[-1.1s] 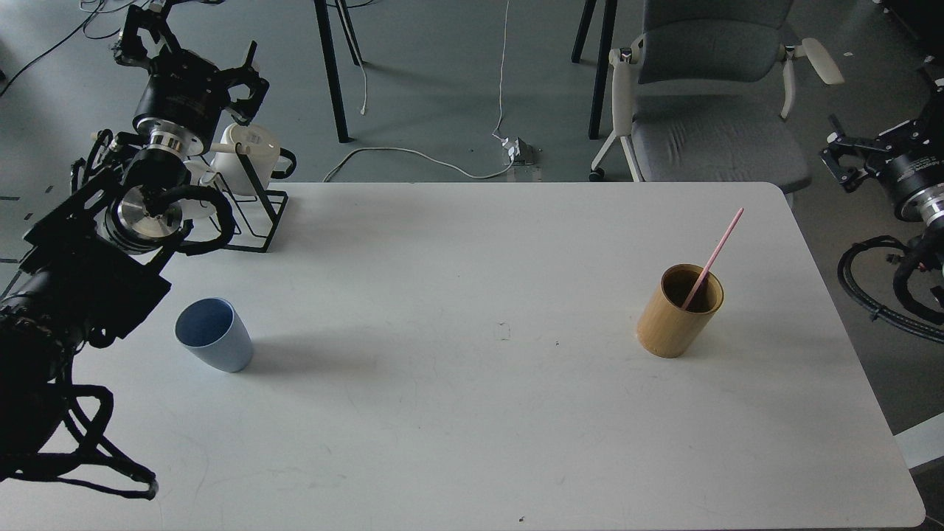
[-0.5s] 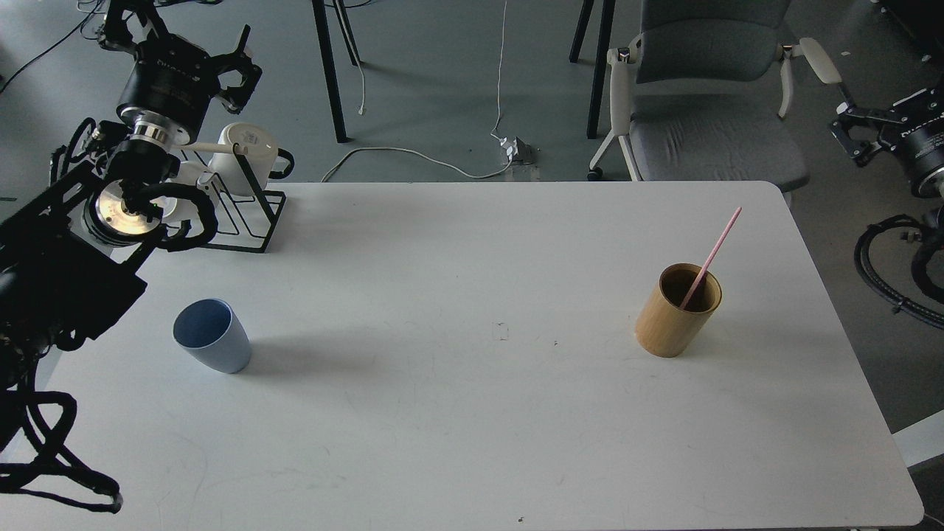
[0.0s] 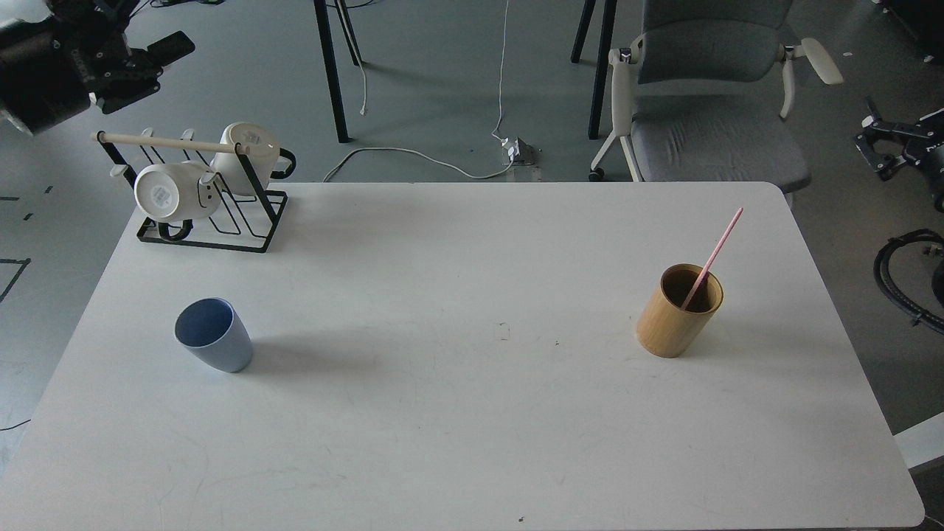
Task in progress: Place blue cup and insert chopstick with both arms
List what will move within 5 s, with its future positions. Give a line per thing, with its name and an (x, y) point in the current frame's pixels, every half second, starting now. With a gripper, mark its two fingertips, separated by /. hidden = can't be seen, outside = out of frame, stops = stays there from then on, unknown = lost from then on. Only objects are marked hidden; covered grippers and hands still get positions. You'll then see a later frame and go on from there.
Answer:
blue cup: (214, 335) (214, 335) (214, 335) (227, 326) (294, 278) (428, 275) (483, 316) (506, 332) (509, 339) stops
robot's left gripper: outside/(190, 43) (214, 229)/(175, 218) (205, 313)/(174, 292) (184, 309)/(183, 308) (228, 256)/(228, 256) (518, 234)/(518, 234) (502, 296)/(501, 294) (500, 307)/(491, 287) (514, 216)/(474, 186) outside/(400, 2) outside
robot's right gripper: outside/(878, 94) outside/(893, 98) outside/(893, 97) outside/(900, 99) outside/(914, 96) outside/(941, 62) outside outside outside outside/(918, 52) (796, 77)/(840, 97)

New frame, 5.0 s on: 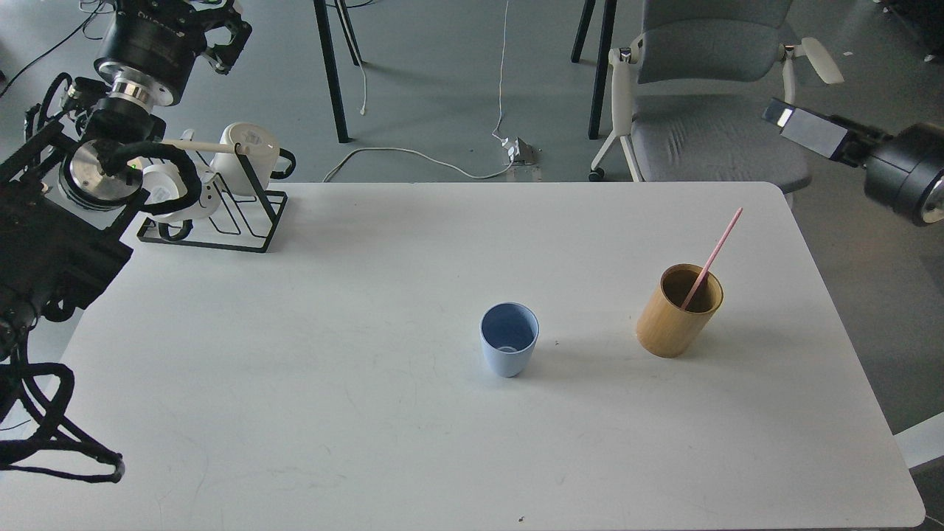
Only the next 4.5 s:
pink chopstick: (704, 274) (704, 274) (702, 273) (701, 244) (731, 119) (623, 144) (532, 243) (525, 268) (517, 290) (515, 295)
robot's left gripper: outside outside/(242, 10) outside/(242, 13) outside/(238, 14) stops
robot's right gripper: (790, 83)/(836, 101) (695, 222)/(739, 226) (683, 237)/(702, 239) (698, 240)/(699, 240) (740, 110)/(742, 110) (545, 142)/(546, 142) (529, 214)/(530, 214) (517, 241)/(523, 240) (505, 247)/(546, 244) (593, 30)/(616, 73)

